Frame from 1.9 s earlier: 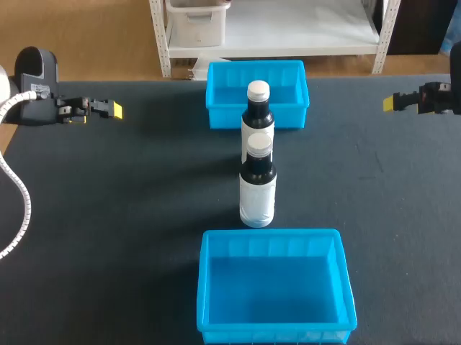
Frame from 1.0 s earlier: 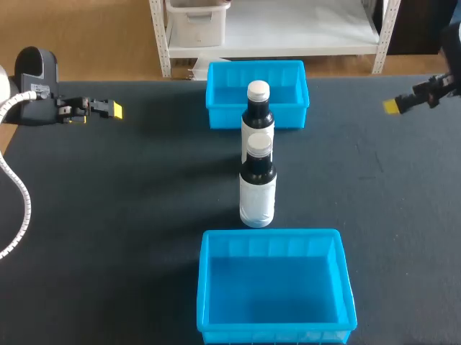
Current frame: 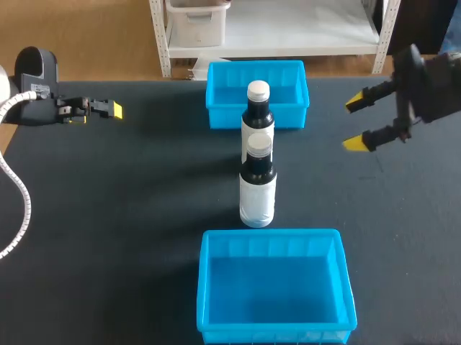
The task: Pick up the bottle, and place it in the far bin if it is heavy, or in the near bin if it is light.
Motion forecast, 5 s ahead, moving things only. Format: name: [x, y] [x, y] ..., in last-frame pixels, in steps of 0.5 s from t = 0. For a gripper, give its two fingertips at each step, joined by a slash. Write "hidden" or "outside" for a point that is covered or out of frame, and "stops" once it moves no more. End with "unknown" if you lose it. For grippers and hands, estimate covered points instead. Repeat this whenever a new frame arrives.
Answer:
dark bottle with white label and cap: [258, 183] [258, 183] [258, 183] [258, 183] [258, 183] [258, 184] [259, 185] [266, 178] [291, 160] [318, 143] [337, 139]
robot's right gripper: [347, 144]/[348, 110] [311, 169]/[308, 131] [279, 177]/[276, 141] [259, 184]/[258, 149] [252, 183]/[253, 149] [252, 180]/[252, 154] [252, 173]/[253, 157] [256, 166]/[257, 150] [279, 146]/[282, 131] [310, 130]/[315, 114] [336, 118]/[341, 103]

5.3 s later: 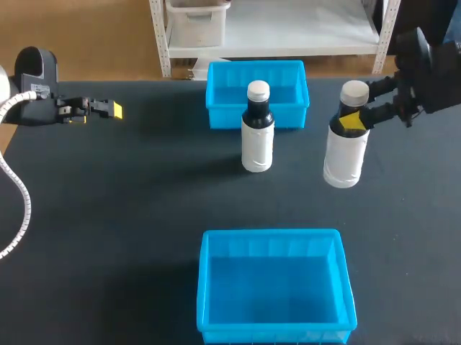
dark bottle with white label and cap: [348, 136] [336, 148] [305, 183] [276, 220] [248, 249] [240, 254] stops
robot's right gripper: [343, 122]/[344, 106] [336, 130]/[333, 112] [304, 172]/[295, 151] [269, 215]/[256, 193] [241, 246]/[227, 225] [238, 248]/[224, 228] [240, 252]/[221, 226] [274, 231]/[251, 194] [309, 160]/[304, 126] [293, 123]/[294, 93] [267, 121]/[268, 94]

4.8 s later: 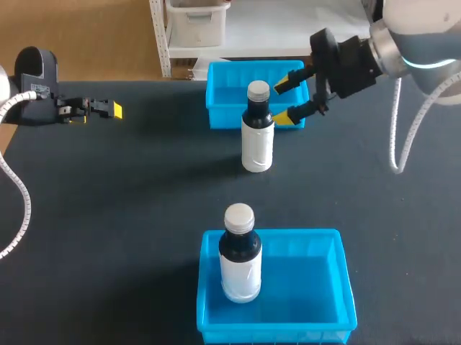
dark bottle with white label and cap: [258, 129] [258, 129] [258, 129] [257, 132] [259, 123] [272, 108] [306, 105] [345, 104] [361, 126] [342, 180] [321, 220]
robot's right gripper: [275, 120]/[276, 92] [259, 121]/[260, 94] [254, 122]/[255, 98] [253, 119]/[253, 104] [254, 109]/[254, 97] [265, 91]/[265, 78] [311, 81]/[313, 68] [349, 84]/[349, 69] [368, 103]/[361, 86] [352, 156]/[338, 137] [328, 208]/[311, 188]

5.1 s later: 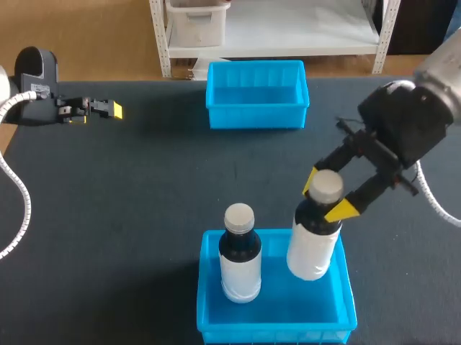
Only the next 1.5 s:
dark bottle with white label and cap: [316, 227] [305, 249] [301, 252] [301, 251]
robot's right gripper: [324, 215]/[306, 195] [311, 239]/[294, 220] [308, 244]/[290, 226] [323, 247]/[287, 211]

